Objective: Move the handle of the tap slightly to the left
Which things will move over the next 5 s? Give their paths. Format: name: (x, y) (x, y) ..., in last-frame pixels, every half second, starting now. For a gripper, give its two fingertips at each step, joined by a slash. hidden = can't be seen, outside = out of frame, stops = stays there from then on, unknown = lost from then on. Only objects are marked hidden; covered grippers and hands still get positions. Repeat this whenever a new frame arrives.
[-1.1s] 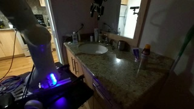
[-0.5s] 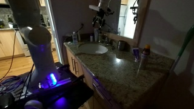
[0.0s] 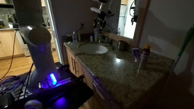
gripper: (100, 31)/(95, 28) (99, 36)/(95, 34) (101, 36)/(98, 34) (107, 36)/(104, 34) (107, 37)/(104, 34) (106, 37)/(104, 35) (105, 36)/(104, 36) (105, 36)/(103, 36) (103, 36)/(102, 35) (103, 36)/(102, 35) (103, 35)/(101, 34)

